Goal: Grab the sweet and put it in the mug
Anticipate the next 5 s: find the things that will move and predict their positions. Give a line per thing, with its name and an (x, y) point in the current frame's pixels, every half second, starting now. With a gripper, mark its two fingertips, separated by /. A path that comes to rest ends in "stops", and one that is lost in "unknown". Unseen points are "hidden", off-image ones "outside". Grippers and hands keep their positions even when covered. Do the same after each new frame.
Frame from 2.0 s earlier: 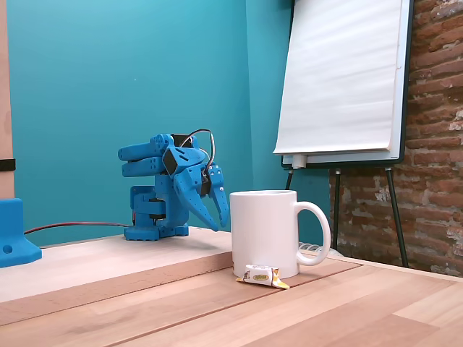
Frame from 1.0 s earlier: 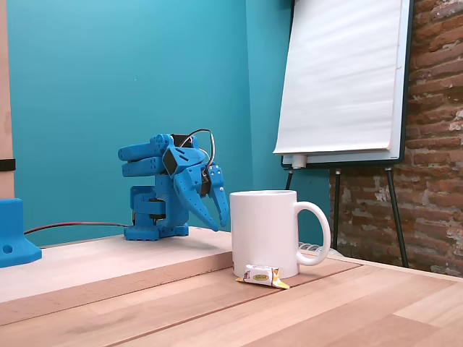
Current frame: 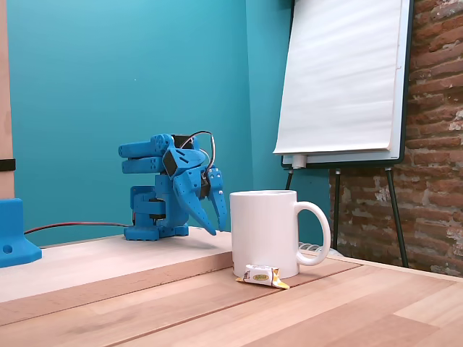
blue robot gripper: (214, 234)/(221, 231) (226, 180)/(234, 176) (234, 158)/(241, 153) (223, 182)/(232, 178) (219, 231)/(229, 228) (224, 225)/(235, 222) (233, 250)/(244, 247) (247, 247)/(258, 244) (260, 244)/(270, 240) (266, 243)/(276, 239) (272, 241)/(281, 237)

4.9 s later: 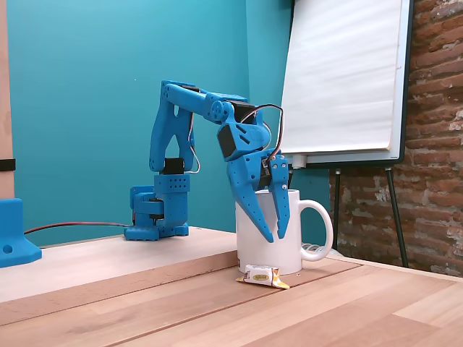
blue robot gripper: (271, 241)/(281, 238) (274, 239)/(284, 235) (276, 236)/(287, 233) (272, 258)/(288, 255) (272, 259)/(308, 254) (264, 261)/(299, 256) (244, 263)/(276, 259) (234, 269)/(265, 265) (240, 282)/(274, 275) (242, 285)/(267, 278) (242, 278)/(263, 272)

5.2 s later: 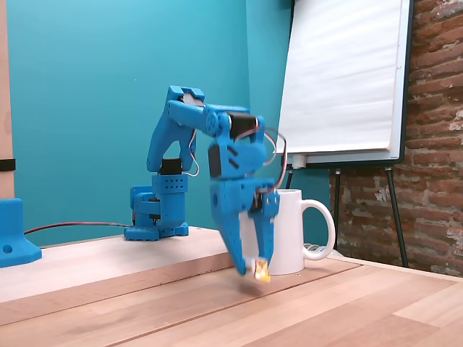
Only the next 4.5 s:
white and yellow wrapped sweet: (258, 268) (248, 173) (255, 174) (264, 183) hidden hidden hidden hidden hidden hidden
blue robot gripper: (242, 274)/(263, 268) (240, 180)/(259, 175) (247, 179)/(266, 174) (254, 184)/(274, 179) (245, 196)/(261, 192) (229, 212)/(240, 208) (215, 227)/(222, 224) (211, 235)/(218, 231) stops

